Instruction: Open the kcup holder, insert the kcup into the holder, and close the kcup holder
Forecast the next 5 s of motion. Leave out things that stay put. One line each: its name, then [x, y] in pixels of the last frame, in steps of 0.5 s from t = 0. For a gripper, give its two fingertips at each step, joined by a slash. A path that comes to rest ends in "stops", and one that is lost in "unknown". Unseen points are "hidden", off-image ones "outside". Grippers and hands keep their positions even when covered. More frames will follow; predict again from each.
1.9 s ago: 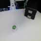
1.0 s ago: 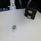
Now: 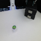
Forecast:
black k-cup holder drawer with silver handle: [31, 9] [31, 9] [31, 9] [31, 9] [31, 9] [31, 10] [31, 10] [31, 12] [30, 13] [30, 14] [30, 15]
robot gripper with teal finger pads: [27, 4]/[33, 6] [27, 7]/[33, 8] [28, 10]/[33, 11] [28, 12]/[33, 13] [28, 12]/[32, 14] [28, 13]/[32, 14] [28, 14]/[32, 15] [27, 16]/[32, 17] [27, 17]/[31, 19] [26, 19]/[31, 21] [26, 20]/[31, 22]

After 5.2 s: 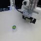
white k-cup with green lid: [14, 29] [14, 29] [14, 29] hidden hidden hidden hidden hidden hidden hidden [22, 17]
robot gripper with teal finger pads: [25, 20]/[31, 22] [23, 20]/[30, 25] [20, 21]/[26, 27] [18, 22]/[22, 29] [17, 23]/[19, 30] [15, 25]/[15, 31] [14, 27]/[14, 33] [14, 28]/[14, 31] [16, 23]/[17, 27] [19, 19]/[20, 22] [21, 15]/[23, 18]

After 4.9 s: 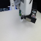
white k-cup with green lid: [21, 18] [26, 13] [29, 11] [31, 10] [32, 9] [31, 11] [31, 11] [31, 10] [31, 10] [31, 10] [31, 10]
robot gripper with teal finger pads: [20, 16]/[22, 19] [24, 11]/[27, 13] [28, 9]/[31, 11] [30, 8]/[33, 9] [30, 8]/[34, 9] [30, 9]/[34, 10] [30, 9]/[34, 10] [30, 9]/[34, 10] [30, 8]/[33, 9] [30, 9]/[33, 10] [29, 9]/[33, 10]

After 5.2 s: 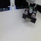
white k-cup with green lid: [31, 10] [30, 11] [30, 12] [30, 13] [30, 13] [30, 13] [30, 13] [30, 13] [30, 13] hidden hidden
black k-cup holder drawer with silver handle: [30, 15] [30, 15] [30, 15] [30, 15] [30, 15] [30, 15] [30, 15] [30, 15] [30, 15] [30, 14] [30, 13]
robot gripper with teal finger pads: [29, 8]/[33, 10] [29, 9]/[32, 10] [29, 10]/[32, 11] [29, 11]/[32, 12] [29, 11]/[34, 12] [28, 9]/[35, 11] [27, 10]/[34, 12] [27, 14]/[34, 16] [26, 17]/[34, 21] [27, 17]/[34, 20] [28, 17]/[34, 19]

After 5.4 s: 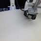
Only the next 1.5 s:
black k-cup holder drawer with silver handle: [31, 12] [31, 11] [31, 9] [31, 9]
robot gripper with teal finger pads: [28, 17]/[34, 18] [30, 16]/[35, 16] [32, 13]/[37, 13] [32, 12]/[38, 12]

